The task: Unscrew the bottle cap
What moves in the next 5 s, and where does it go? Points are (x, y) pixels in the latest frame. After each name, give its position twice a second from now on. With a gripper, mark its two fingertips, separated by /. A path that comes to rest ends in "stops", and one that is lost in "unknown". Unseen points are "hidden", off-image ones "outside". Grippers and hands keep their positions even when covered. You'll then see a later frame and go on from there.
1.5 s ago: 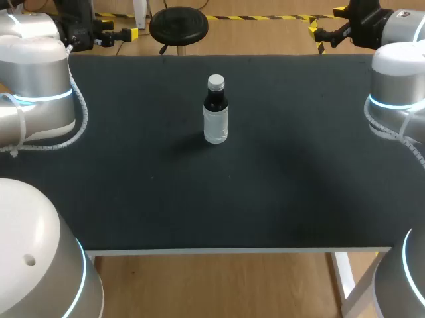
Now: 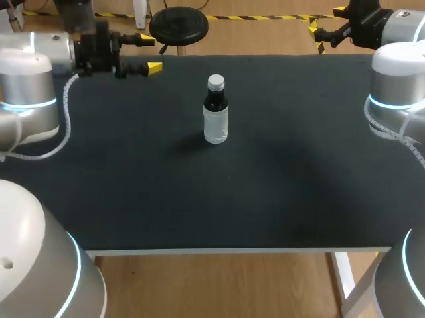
dark bottle with white label: (216, 115) (216, 115) (216, 115) (216, 115) (216, 115) (216, 115) (216, 115) (216, 115) (216, 113) (212, 109) (209, 108)
white bottle cap: (216, 82) (216, 82) (216, 82) (216, 82) (216, 82) (216, 82) (216, 82) (216, 82) (217, 80) (212, 76) (208, 76)
robot's left gripper: (155, 40)/(161, 62) (172, 55)/(169, 77) (191, 64)/(183, 84) (207, 74)/(198, 93) (215, 77)/(205, 96) (223, 78)/(212, 96) (229, 79)/(216, 98) (231, 80)/(217, 98) (227, 86)/(220, 94) (221, 81)/(214, 89) (218, 80)/(212, 88)

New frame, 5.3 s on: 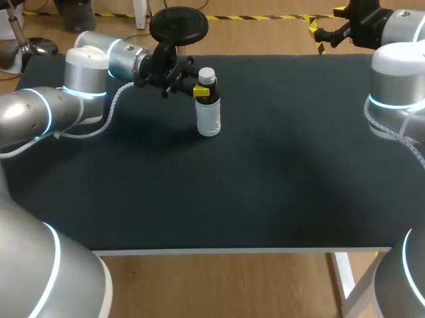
robot's right gripper: (310, 28)/(332, 11) (310, 28)/(332, 11) (310, 28)/(332, 11) (310, 28)/(332, 11) (288, 36)/(307, 20) (250, 58)/(269, 40) (218, 75)/(236, 56) (198, 86)/(216, 67) (189, 84)/(207, 65) (190, 77)/(209, 59) (191, 74)/(208, 59)

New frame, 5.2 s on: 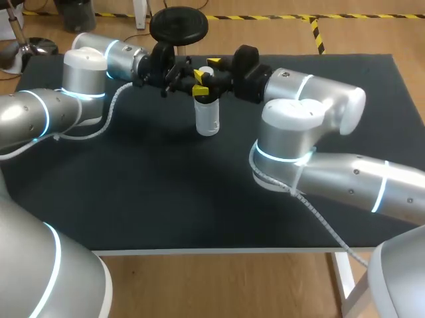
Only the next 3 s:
white bottle cap: (205, 74) (204, 74) (209, 74) (207, 73) (206, 75) (210, 56) (254, 64)
robot's right gripper: (195, 72)/(206, 62) (193, 72)/(200, 65) (200, 72)/(203, 64) (200, 73)/(199, 65) (202, 77)/(196, 69) (204, 58)/(196, 50) (252, 65)/(246, 58)

